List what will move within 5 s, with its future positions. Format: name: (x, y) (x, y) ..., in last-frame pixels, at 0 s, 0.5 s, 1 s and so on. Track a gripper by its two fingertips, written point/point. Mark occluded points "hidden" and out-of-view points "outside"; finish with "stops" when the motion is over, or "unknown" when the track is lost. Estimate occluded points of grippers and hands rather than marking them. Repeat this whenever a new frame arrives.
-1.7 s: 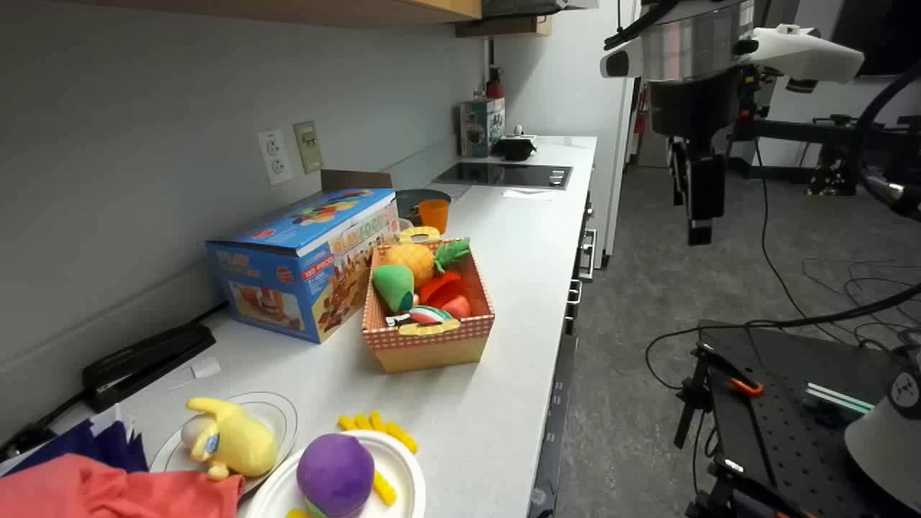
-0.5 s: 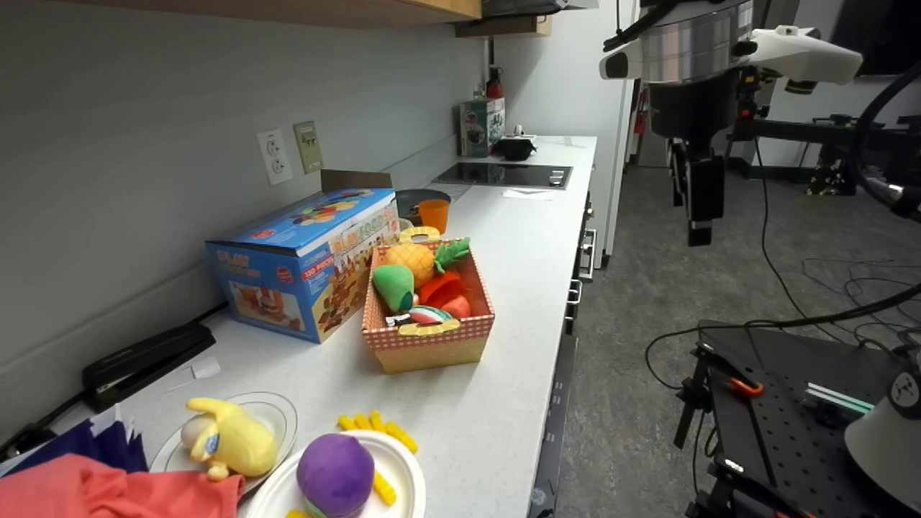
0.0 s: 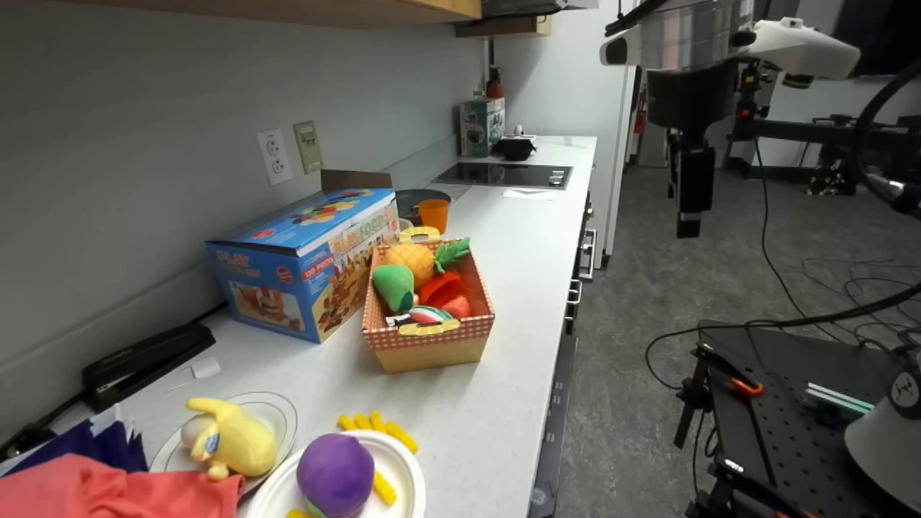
gripper: (676, 196)/(686, 234) (671, 131)/(668, 168) (671, 118)/(666, 154) (663, 83)/(651, 118) (621, 8)/(598, 35) outside/(541, 17) outside/(540, 15) outside/(531, 16) outside/(528, 19) stops

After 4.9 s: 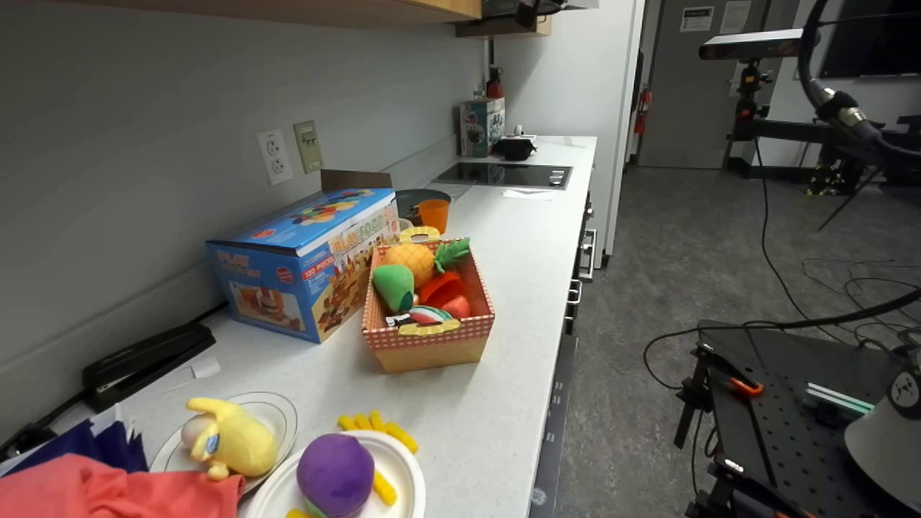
gripper: outside/(525, 22) outside outside outside outside outside outside outside outside outside outside

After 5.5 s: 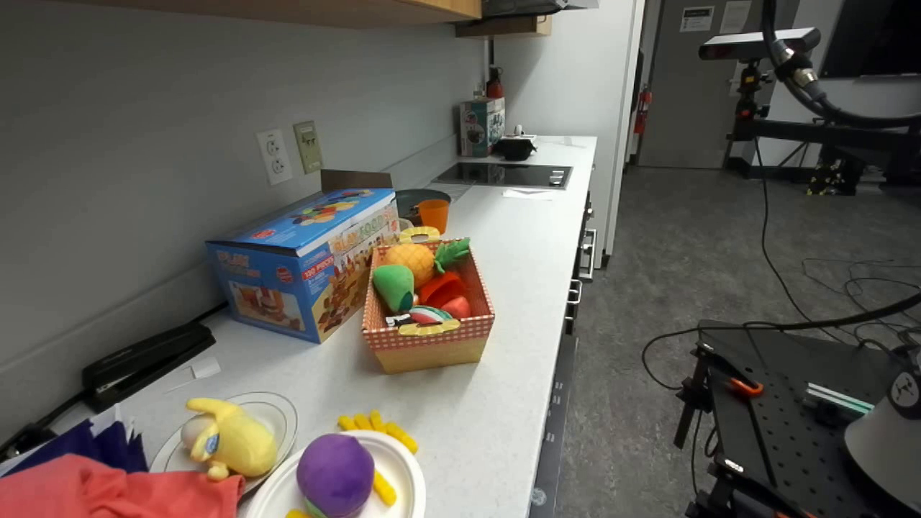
gripper: outside outside outside outside outside outside (481, 76)/(448, 93) (480, 10)/(443, 22) outside outside outside

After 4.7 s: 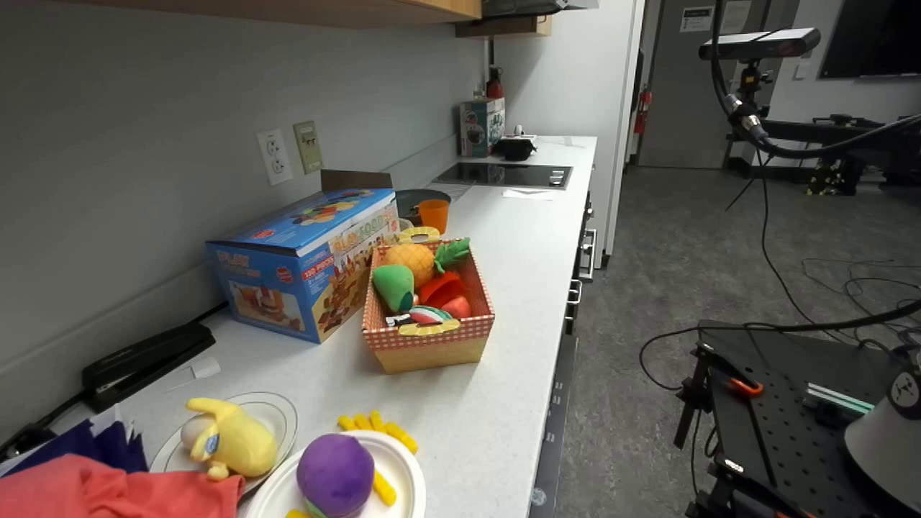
wooden cabinet door: (455, 6) (458, 6) (462, 6) (470, 6) (481, 6) (488, 6) (493, 6) stops

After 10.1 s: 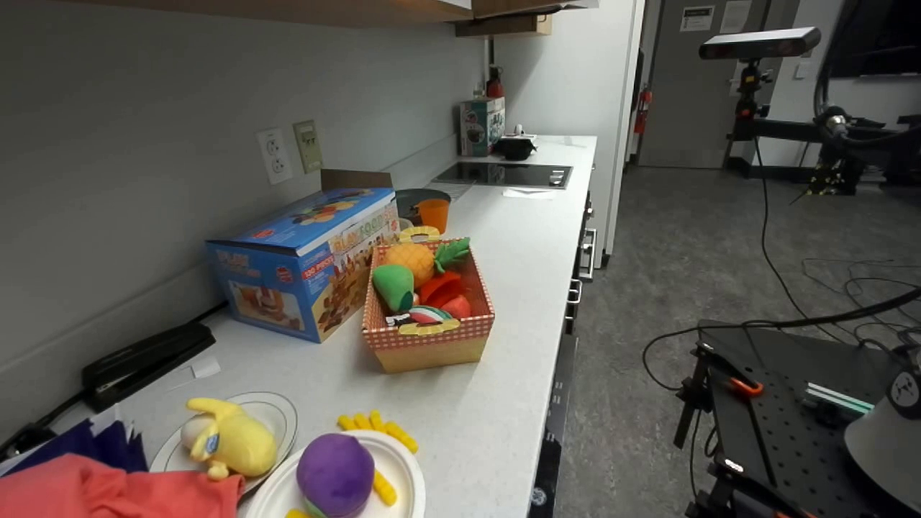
wooden cabinet door: (511, 6) (523, 6) (530, 6) (536, 6) stops
gripper: outside outside outside outside outside outside outside outside outside (531, 7)/(520, 19) (476, 100)/(466, 119)

